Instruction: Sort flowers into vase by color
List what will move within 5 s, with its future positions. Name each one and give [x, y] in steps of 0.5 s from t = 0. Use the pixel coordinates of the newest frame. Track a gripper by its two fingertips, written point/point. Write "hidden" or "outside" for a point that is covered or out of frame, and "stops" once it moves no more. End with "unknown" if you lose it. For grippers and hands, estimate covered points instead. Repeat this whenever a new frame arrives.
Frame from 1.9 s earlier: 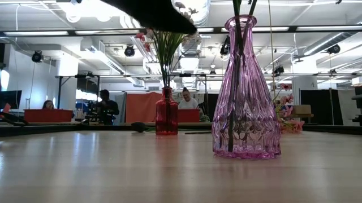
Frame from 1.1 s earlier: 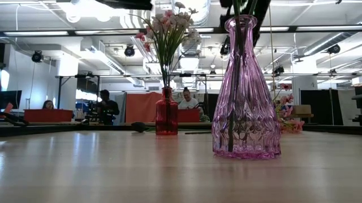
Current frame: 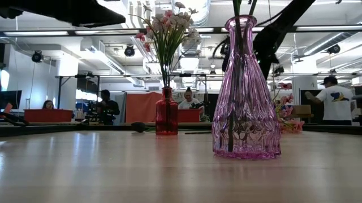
pink blossom sprig: [263, 117] [264, 117] [273, 98] [270, 45] [272, 16] [274, 16] [276, 17] [277, 18] [273, 26] [272, 32] [266, 2]
robot's left gripper: [125, 19]/[123, 18] [123, 19]/[123, 17] [137, 4]/outside outside outside outside outside outside outside [208, 5]/[208, 5] outside
robot's right gripper: [243, 128]/[242, 125] [249, 144]/[247, 143] [248, 100]/[248, 100] [242, 27]/[242, 27] outside [235, 8]/[235, 8] [233, 5]/[233, 5] [234, 1]/[234, 1] [233, 2]/[233, 2] outside outside

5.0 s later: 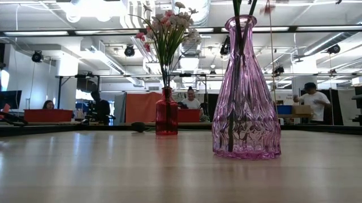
pink blossom sprig: [266, 2] hidden hidden hidden hidden hidden hidden [221, 6] [215, 11] [214, 14] [213, 16]
robot's left gripper: outside outside outside outside outside outside outside [128, 49]/[129, 41] [143, 75]/[150, 71] [157, 93]/[166, 93] [156, 101]/[165, 99]
robot's right gripper: outside outside outside outside outside outside outside [212, 2]/[212, 2] [204, 24]/[204, 24] [204, 23]/[204, 23] [204, 26]/[204, 26]

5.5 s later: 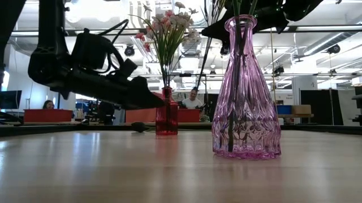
pink blossom sprig: [213, 18] [213, 18] [211, 18] [201, 17] [185, 20] [174, 25] [169, 28] [167, 30] [165, 31] [164, 32] [163, 35]
robot's left gripper: [154, 106]/[164, 105] [157, 114]/[169, 113] [162, 115]/[174, 115] [164, 115]/[174, 116] stops
robot's right gripper: [202, 32]/[202, 32] [202, 32]/[202, 32] [202, 32]/[202, 32] [190, 31]/[190, 31] [175, 34]/[175, 34] [169, 42]/[169, 42] [166, 46]/[166, 46] [164, 51]/[164, 51] [166, 47]/[166, 50] [169, 38]/[170, 41] [169, 42]/[169, 42]

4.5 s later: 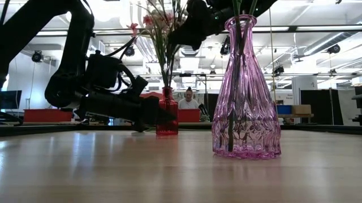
pink blossom sprig: [164, 32] [163, 35] [159, 43] [159, 49] [158, 52] [156, 53] [157, 55] stops
robot's left gripper: [165, 118]/[174, 118] [165, 118]/[175, 118] [165, 118]/[175, 118] [165, 118]/[175, 119] [165, 118]/[175, 119] [165, 118]/[175, 118] [166, 117]/[175, 118] [166, 117]/[175, 117] [166, 117]/[175, 117] [165, 116]/[176, 114] [149, 110]/[159, 108]
robot's right gripper: [169, 38]/[170, 41] [169, 42]/[169, 42] [165, 59]/[165, 59] [165, 67]/[165, 68] [169, 59]/[169, 63] [169, 56]/[169, 57] [171, 64]/[171, 64] [172, 61]/[172, 62] [178, 50]/[178, 54] [186, 36]/[186, 43] [191, 36]/[189, 43]

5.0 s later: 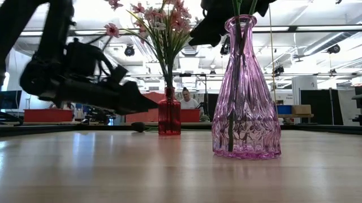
dark long-stemmed flower bud: [187, 126] [187, 126] [187, 126] [187, 126] [187, 126] [192, 126] [198, 126] [215, 127] [232, 128] [249, 129] [249, 129]
robot's left gripper: [149, 110]/[159, 108] [128, 97]/[135, 92] [127, 92]/[134, 86] [127, 93]/[134, 88] [127, 96]/[134, 91] [127, 96]/[134, 91] [127, 96]/[134, 91] [127, 93]/[134, 87] [133, 96]/[136, 85] [136, 102]/[136, 88] [143, 95]/[142, 77]
robot's right gripper: [191, 36]/[189, 43] [218, 32]/[215, 40] [219, 64]/[220, 68] [213, 104]/[216, 106] [204, 117]/[207, 118] [207, 128]/[209, 128] [217, 131]/[217, 131] [250, 123]/[250, 123] [279, 116]/[279, 116] [270, 110]/[272, 111] [227, 119]/[232, 121]

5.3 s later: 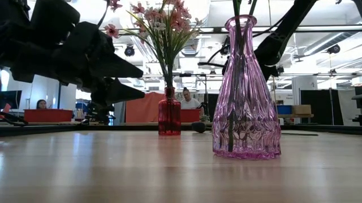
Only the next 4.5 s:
dark long-stemmed flower bud: [249, 129] [252, 129] [236, 88] [249, 27] hidden hidden hidden hidden [229, 2] [230, 3]
robot's left gripper: [144, 95]/[142, 77] [144, 95]/[143, 77] [143, 96]/[143, 79] [144, 96]/[143, 78] [152, 83]/[151, 64] [153, 82]/[152, 64] [153, 82]/[152, 63] [154, 81]/[153, 61] [154, 79]/[153, 59] [153, 62]/[150, 40]
robot's right gripper: [230, 135]/[235, 135] [233, 131]/[233, 131] [222, 88]/[222, 88] [229, 27]/[229, 27] outside outside outside outside outside outside

